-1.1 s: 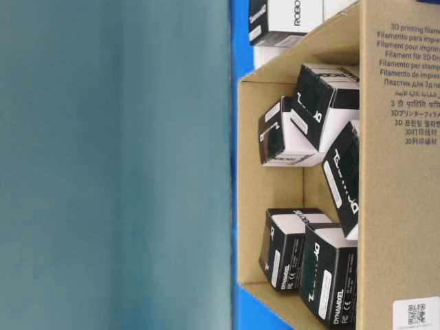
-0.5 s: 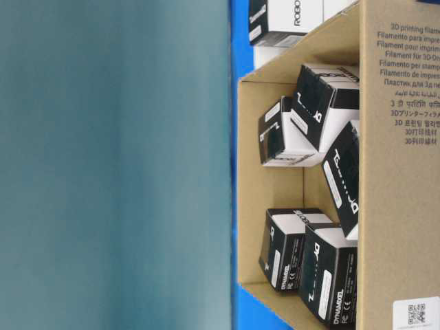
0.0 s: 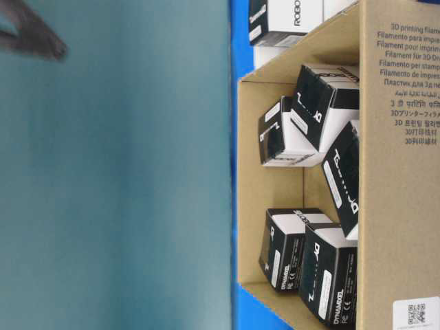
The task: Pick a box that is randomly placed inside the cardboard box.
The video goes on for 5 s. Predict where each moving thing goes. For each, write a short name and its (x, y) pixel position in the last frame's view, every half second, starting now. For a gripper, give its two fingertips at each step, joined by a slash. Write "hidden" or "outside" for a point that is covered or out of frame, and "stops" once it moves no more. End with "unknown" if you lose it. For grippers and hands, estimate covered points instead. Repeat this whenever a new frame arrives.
small black-and-white Dynamixel box: (293, 249) (293, 249) (293, 249) (293, 249) (293, 249) (294, 250) (297, 253) (288, 250) (221, 235) (66, 176) (31, 91)
black robot gripper: (65, 47)/(63, 54) (107, 155)/(106, 161) (153, 220)/(152, 230) (204, 220)/(205, 244) (254, 220)/(258, 257) (279, 223)/(285, 267) (288, 227)/(296, 273) (282, 226)/(287, 270) (216, 207)/(216, 248) (61, 145)/(54, 177) (19, 65)/(14, 87)

